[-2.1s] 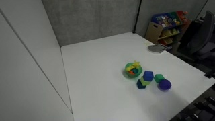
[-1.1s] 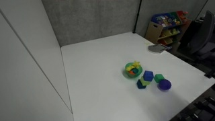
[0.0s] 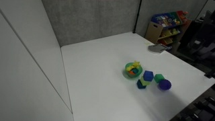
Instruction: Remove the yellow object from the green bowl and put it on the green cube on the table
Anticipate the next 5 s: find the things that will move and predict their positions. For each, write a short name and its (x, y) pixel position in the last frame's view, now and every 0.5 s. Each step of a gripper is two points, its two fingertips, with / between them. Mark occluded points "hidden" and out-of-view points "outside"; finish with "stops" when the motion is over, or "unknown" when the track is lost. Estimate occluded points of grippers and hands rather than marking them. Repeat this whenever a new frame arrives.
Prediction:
gripper: (205, 48)/(195, 50) (177, 47)/(166, 48) (157, 49)/(146, 50) (149, 53)/(139, 54) (146, 58)/(137, 60) (143, 62)/(134, 64) (140, 63)/(134, 65) (136, 60)/(133, 61) (137, 53)/(136, 54) (143, 56)/(136, 57) (144, 60)/(135, 61)

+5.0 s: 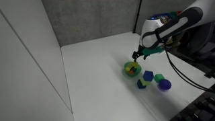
yellow star-shaped toy: (134, 64) (134, 65) (134, 64) (134, 64) (134, 64) (134, 64) (134, 64) (134, 64) (134, 64) (133, 60) (142, 58)
gripper: (144, 60)/(135, 61) (142, 62)/(136, 64) (139, 63)/(138, 63) (139, 63)/(138, 63) (140, 62)/(136, 63) (141, 61)/(133, 62) (140, 60)/(132, 62) (137, 60)/(132, 61) (134, 61)/(133, 61) (133, 57)/(132, 57) (139, 52)/(138, 52)

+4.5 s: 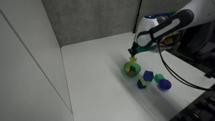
yellow star-shaped toy: (133, 60) (143, 58) (152, 58) (158, 63) (164, 68) (166, 70) (164, 72) (163, 74) stops
gripper: (133, 57)/(132, 57) (140, 52)/(139, 52) (155, 56)/(154, 56) (165, 64)/(164, 64) (167, 67)/(166, 67) (165, 67)/(164, 67) (163, 69)/(162, 70) (162, 71)/(161, 71) (162, 70)/(160, 71) (164, 63)/(157, 67) (166, 55)/(157, 59)

